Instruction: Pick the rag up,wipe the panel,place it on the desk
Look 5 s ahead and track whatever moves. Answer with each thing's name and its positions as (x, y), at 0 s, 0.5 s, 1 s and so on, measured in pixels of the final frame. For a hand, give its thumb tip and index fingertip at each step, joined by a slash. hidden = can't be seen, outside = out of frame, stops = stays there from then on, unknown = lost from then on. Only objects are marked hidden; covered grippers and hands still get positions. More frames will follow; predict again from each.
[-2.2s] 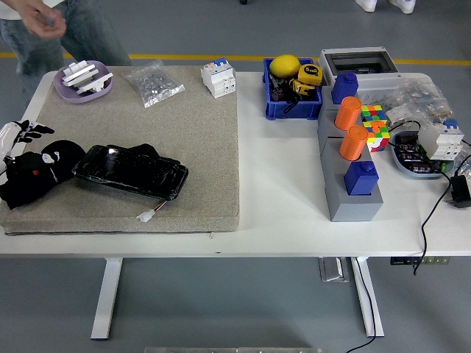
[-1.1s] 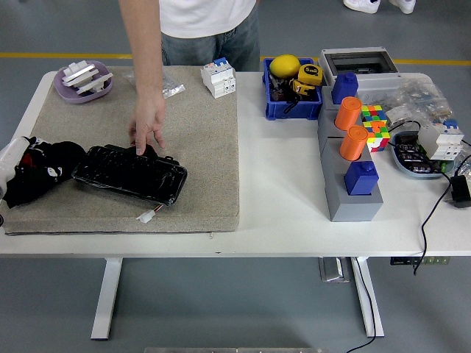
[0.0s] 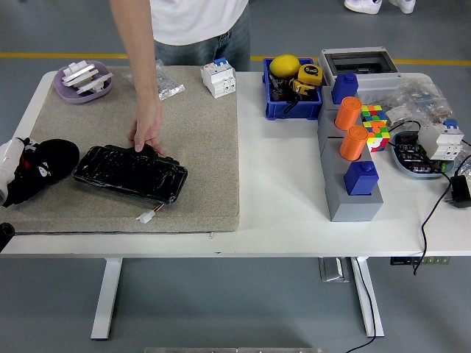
black rag: (36, 171) (50, 156) (82, 160) (120, 170) (156, 182) (147, 178) (107, 168) (88, 164) (77, 162) (130, 176) (158, 185)
white robot hand: (50, 170)/(41, 149) (60, 156)/(52, 135) (90, 161)/(83, 138) (128, 172)/(125, 147) (163, 186)/(163, 159) (154, 181)/(154, 155) (114, 171)/(109, 145) (96, 166)/(90, 142) (85, 164)/(78, 140) (137, 179)/(135, 152) (166, 189)/(165, 161)

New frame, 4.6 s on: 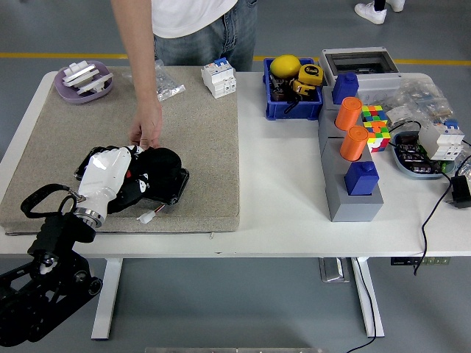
black rag: (141, 179) (163, 187) (128, 175) (93, 165) (77, 163) (105, 169) (156, 187) (160, 186) (120, 173) (84, 163) (51, 155)
white robot hand: (148, 182)/(146, 155) (170, 190)/(170, 163) (135, 179)/(132, 153) (101, 169)/(95, 144) (85, 166)/(78, 141) (113, 172)/(108, 147) (163, 190)/(163, 163) (167, 189)/(166, 162) (128, 176)/(124, 151) (92, 166)/(87, 142) (59, 157)/(52, 134)
human hand on the left: (144, 150)/(156, 152) (144, 150)/(157, 152) (142, 150)/(156, 152) (141, 151)/(156, 152) (142, 150)/(156, 152) (143, 150)/(157, 153) (144, 151)/(158, 154) (144, 151)/(158, 153) (143, 151)/(158, 154) (142, 150)/(158, 153) (139, 108)/(156, 115)
human hand on the right: outside outside outside outside outside outside outside outside (265, 2)/(272, 6) (268, 21)/(273, 25) (258, 35)/(261, 40)

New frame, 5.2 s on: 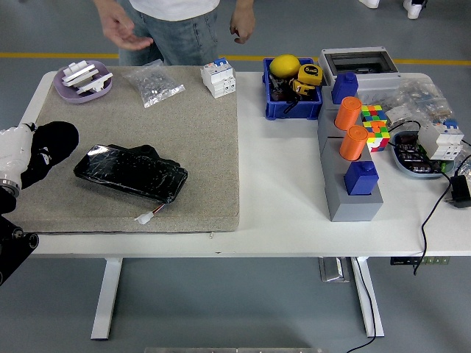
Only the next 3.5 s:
black rag: (43, 154) (43, 165) (39, 168) stops
white robot hand: (50, 155)/(41, 132) (52, 165)/(45, 142) (52, 168)/(47, 140) (60, 156)/(47, 123) (71, 131)/(56, 102) (81, 98)/(72, 83) (67, 76)/(56, 65) (69, 74)/(58, 66)

